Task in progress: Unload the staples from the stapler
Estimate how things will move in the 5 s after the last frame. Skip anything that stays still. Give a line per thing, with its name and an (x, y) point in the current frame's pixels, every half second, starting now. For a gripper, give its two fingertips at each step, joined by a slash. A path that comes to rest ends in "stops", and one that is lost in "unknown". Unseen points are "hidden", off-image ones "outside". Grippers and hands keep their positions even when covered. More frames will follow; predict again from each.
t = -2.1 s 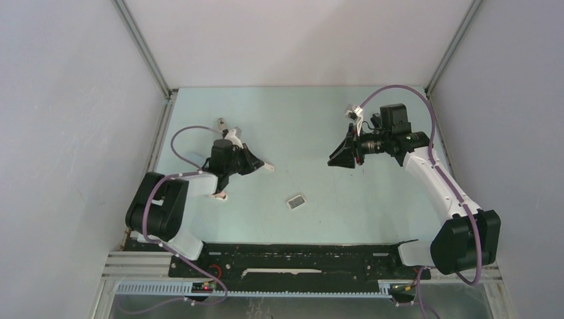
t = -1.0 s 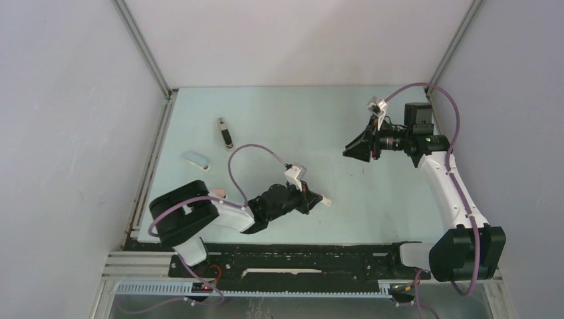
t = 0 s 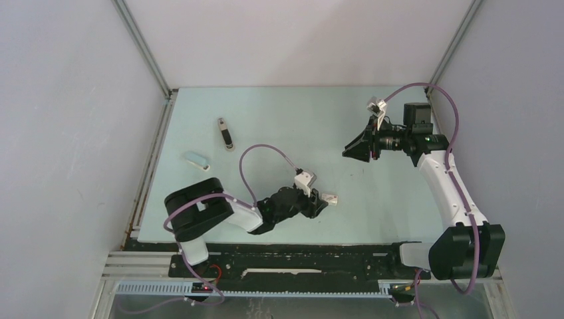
robot's left gripper: (321, 198)/(328, 203) (289, 187)/(307, 202) (260, 193)/(280, 203) (260, 193)/(279, 203) (259, 193)/(279, 202) (263, 196)/(283, 205) (268, 195)/(285, 207) (280, 198)/(294, 217) (285, 196)/(297, 214) (292, 195)/(299, 207) (297, 197)/(300, 205)
robot's right gripper: (343, 153)/(346, 147) (334, 174)/(335, 159) (332, 213)/(328, 188) (330, 208)/(328, 187) (329, 207)/(327, 194) (329, 203)/(328, 196) (331, 204)/(329, 187) (329, 200)/(329, 181) (315, 190)/(316, 188) (314, 187)/(316, 185) (319, 185)/(321, 181)

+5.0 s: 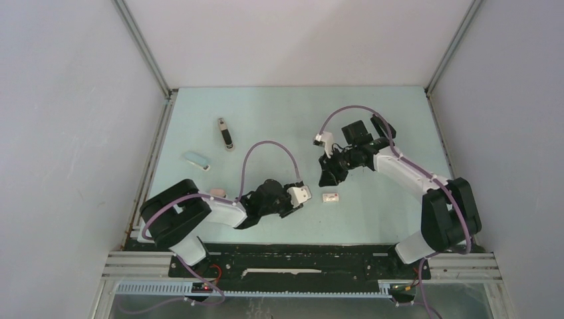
robot's left gripper: (297, 197)/(300, 205) (300, 200)/(302, 210) (293, 198)/(298, 215) (285, 196)/(294, 217) (285, 199)/(294, 218) (288, 197)/(296, 213) (296, 202)/(299, 208) (298, 203)/(300, 209) (301, 204)/(303, 210) stops
robot's right gripper: (319, 185)/(322, 181) (331, 188)/(333, 170) (337, 207)/(334, 181) (338, 211)/(333, 185) (336, 214)/(331, 189) (337, 214)/(331, 189) (338, 214)/(332, 189) (338, 211)/(335, 188) (335, 208)/(332, 187) (334, 207)/(331, 192) (333, 206)/(330, 196)

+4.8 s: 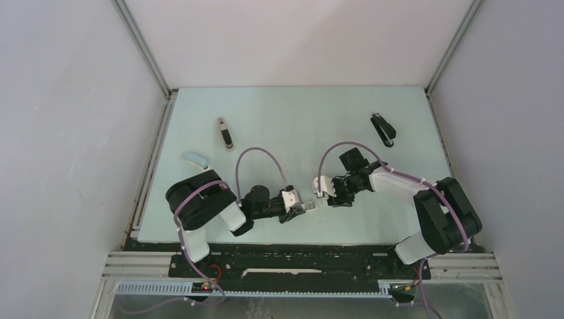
robot's right gripper: (333, 206)/(330, 195) (330, 208)/(327, 199) (329, 210)/(326, 202) stops

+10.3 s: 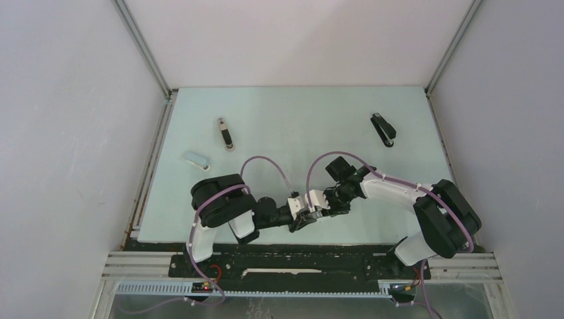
white staple box sleeve: (320, 211) (321, 211) (322, 211) (324, 211) (325, 211) stops
robot's right gripper: (330, 216)/(327, 210) (331, 218)/(326, 207) (334, 220)/(327, 205) (337, 223)/(329, 205) (336, 221)/(330, 207) (337, 220)/(331, 204) (339, 214)/(334, 199) (339, 214)/(335, 203) (338, 213)/(335, 207) stops

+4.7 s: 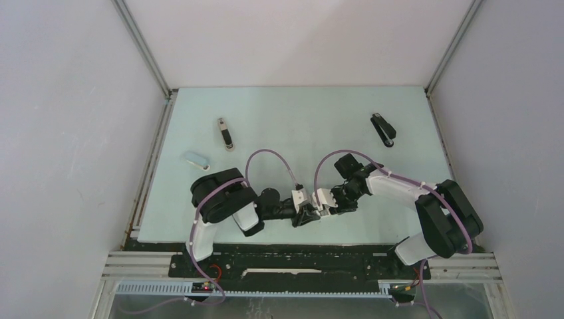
robot's left gripper: (319, 211)/(321, 217) (319, 211)/(321, 217) (321, 210)/(323, 216) (321, 210)/(324, 216) (321, 208)/(324, 216) (311, 199)/(321, 219) (293, 189)/(307, 207) (267, 181)/(287, 195) (260, 183)/(282, 192) (262, 188)/(283, 196) (265, 190)/(286, 195)
robot's right gripper: (338, 214)/(335, 207) (337, 214)/(335, 207) (337, 213)/(335, 207) (337, 213)/(335, 207) (336, 215)/(332, 202) (340, 216)/(334, 196) (346, 212)/(342, 190) (347, 208)/(347, 186) (348, 200)/(353, 181) (350, 199)/(356, 180) (352, 200)/(358, 182)

